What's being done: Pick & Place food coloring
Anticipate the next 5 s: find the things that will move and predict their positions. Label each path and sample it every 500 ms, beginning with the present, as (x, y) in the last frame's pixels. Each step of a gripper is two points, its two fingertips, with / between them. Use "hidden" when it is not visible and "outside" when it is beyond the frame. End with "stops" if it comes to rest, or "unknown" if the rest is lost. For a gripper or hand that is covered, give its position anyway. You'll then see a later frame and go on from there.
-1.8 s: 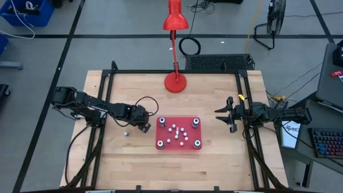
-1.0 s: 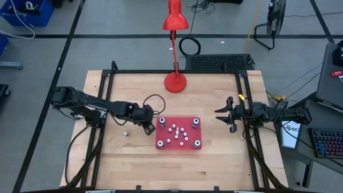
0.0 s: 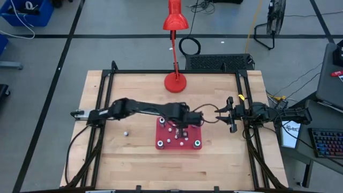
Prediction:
white-capped food coloring bottle: (185, 135) hidden hidden (181, 140) stops
robot's left gripper: (185, 120)/(185, 122) (190, 126)/(190, 129) (190, 130)/(190, 132) (188, 124)/(189, 133) (165, 124)/(168, 134) (132, 132)/(138, 138) (124, 128)/(131, 132) (124, 130)/(131, 134) (124, 131)/(130, 135) (125, 133)/(128, 135) (149, 131)/(150, 132)

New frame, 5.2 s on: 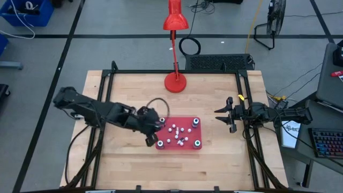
robot's left gripper: (160, 126)/(161, 129) (169, 131)/(169, 134) (168, 132)/(169, 134) (168, 135)/(168, 137) (168, 136)/(169, 138) (167, 132)/(170, 141) (164, 117)/(167, 129) (157, 115)/(157, 129) (140, 108)/(138, 119) (132, 106)/(132, 117) (136, 108)/(135, 119)

